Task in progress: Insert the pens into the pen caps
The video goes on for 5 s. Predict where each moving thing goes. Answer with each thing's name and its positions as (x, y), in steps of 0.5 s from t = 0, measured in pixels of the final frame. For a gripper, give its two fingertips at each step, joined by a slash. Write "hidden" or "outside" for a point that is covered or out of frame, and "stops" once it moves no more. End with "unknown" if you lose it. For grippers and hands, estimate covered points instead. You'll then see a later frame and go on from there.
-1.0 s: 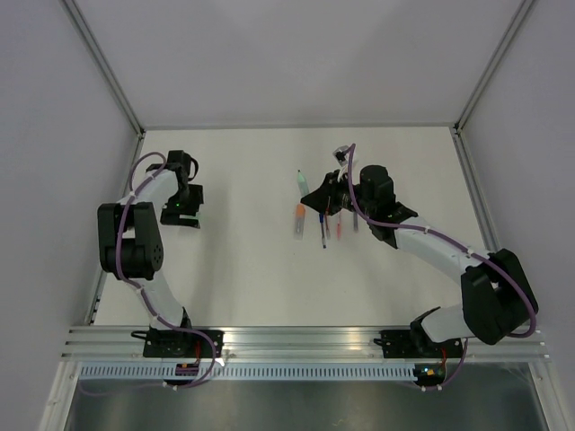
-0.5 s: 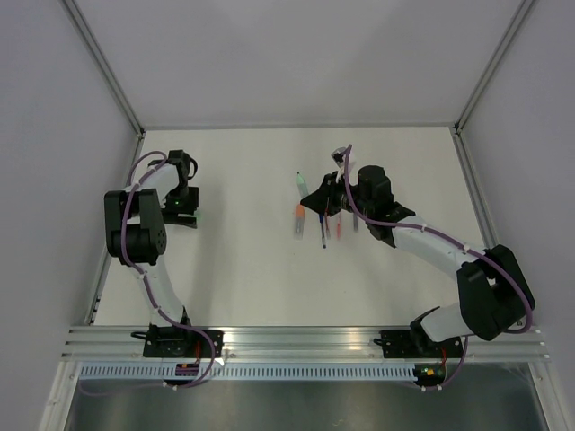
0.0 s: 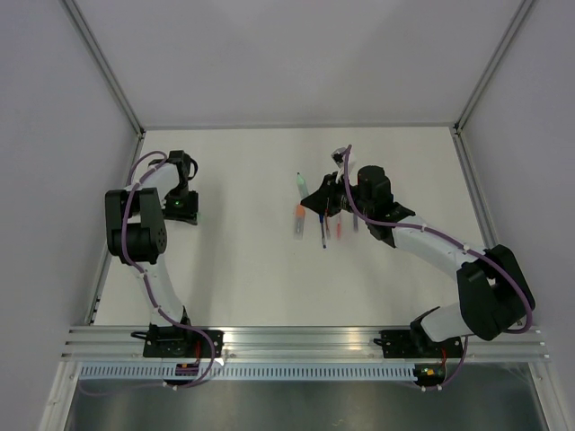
green highlighter pen: (303, 189) (286, 203) (276, 216) (272, 218) (265, 211) (262, 213) (259, 212) (256, 211) stops
green pen cap: (196, 216) (210, 212) (230, 192) (247, 183) (250, 185) (247, 188) (246, 190) (246, 192) (243, 195) stops
robot's left gripper: (194, 225)/(195, 214) (197, 221)/(198, 216) (244, 179)/(248, 175) (246, 185)/(251, 183) (250, 188)/(254, 185) (246, 192)/(250, 189) (244, 192)/(248, 189) (245, 194)/(249, 191) (243, 200)/(248, 197) (241, 203)/(249, 199) (245, 209)/(262, 209)
robot's right gripper: (303, 201)/(305, 200) (298, 206)/(300, 205) (274, 230)/(276, 228) (274, 230)/(276, 228) (267, 223)/(269, 222) (265, 226)/(266, 224) (263, 227)/(265, 226) (260, 223)/(262, 221) stops

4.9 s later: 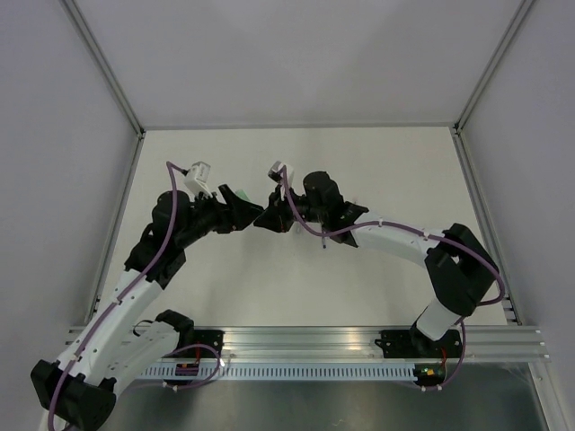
green highlighter pen: (252, 210) (260, 220) (260, 225) (260, 229) (260, 233) (258, 234) (262, 232) (267, 230) (277, 229) (285, 227) (284, 227)
green pen cap: (242, 196) (250, 206) (251, 210) (252, 214) (253, 218) (250, 220) (258, 218) (265, 217) (278, 217) (287, 213) (290, 214)
robot's left gripper: (244, 210)/(262, 207) (245, 216)/(261, 224) (248, 205)/(263, 216) (254, 201)/(265, 212) (262, 210)/(264, 213) (257, 208)/(259, 211) (255, 198)/(257, 201) (264, 199)/(266, 201) (285, 209)/(287, 210) (296, 204)/(299, 204) (281, 205)/(298, 205)
robot's right gripper: (256, 222)/(257, 220) (263, 235)/(264, 232) (263, 240)/(263, 238) (263, 242)/(263, 240) (262, 248)/(262, 246) (258, 242)/(257, 240) (259, 219)/(258, 217) (258, 227)/(258, 224) (294, 236)/(299, 227) (306, 232)/(311, 222) (306, 231)/(314, 221)

